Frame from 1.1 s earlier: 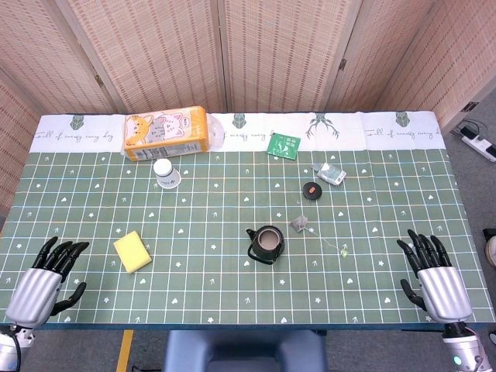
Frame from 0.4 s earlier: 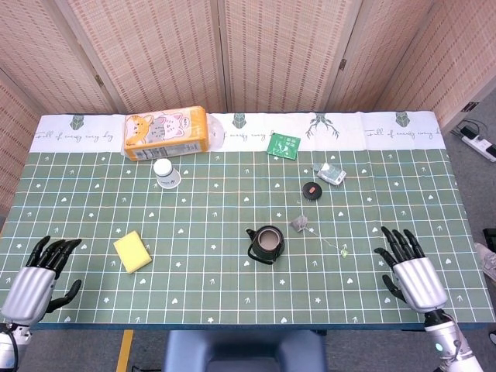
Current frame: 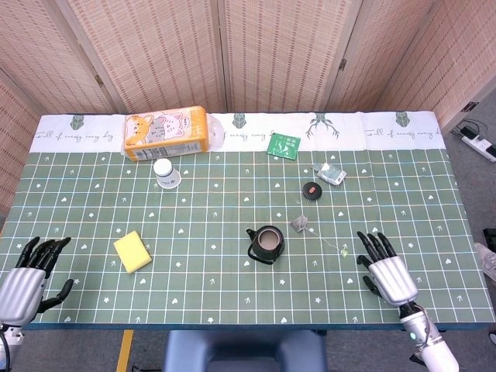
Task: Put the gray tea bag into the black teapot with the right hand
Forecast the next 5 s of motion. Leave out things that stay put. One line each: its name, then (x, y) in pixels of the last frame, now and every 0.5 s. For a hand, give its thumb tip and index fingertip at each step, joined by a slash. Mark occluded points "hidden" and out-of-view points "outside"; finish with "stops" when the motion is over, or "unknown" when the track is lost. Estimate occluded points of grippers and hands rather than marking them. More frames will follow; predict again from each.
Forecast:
right robot hand: (365, 277)/(359, 261) (358, 264)/(352, 249) (349, 262)/(343, 248) (347, 260)/(341, 247) (347, 258)/(341, 247) (347, 257)/(342, 248) (346, 257)/(342, 249) (344, 257)/(341, 250) (343, 256)/(343, 252) (343, 255)/(343, 252) (343, 252)/(342, 248)

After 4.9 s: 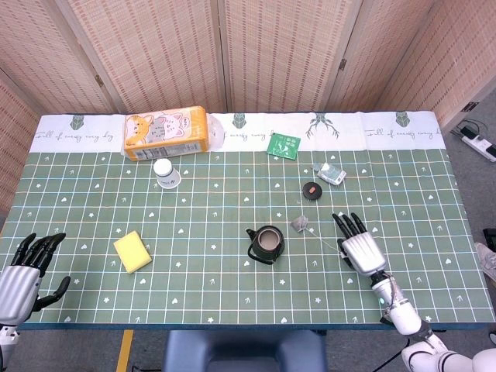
gray tea bag: (299, 224) (300, 224) (318, 235) (304, 233) (281, 223) (267, 228) (269, 241) stops
left robot hand: (67, 277)/(64, 235) (70, 279)/(67, 236) (68, 279)/(64, 236) (62, 278)/(57, 234) (59, 278)/(53, 233) (59, 279)/(53, 235) (57, 280)/(51, 235) (55, 280)/(50, 235) (58, 278)/(53, 235) (57, 277)/(53, 234) (61, 278)/(57, 235)
right robot hand: (343, 254)/(343, 250) (343, 242)/(342, 237) (338, 229)/(336, 222) (317, 219)/(314, 212) (292, 214)/(289, 208) (276, 216)/(273, 210) (274, 222)/(271, 216) (279, 226)/(276, 221) (305, 236)/(303, 230) (312, 243)/(303, 227) (335, 247)/(319, 206)

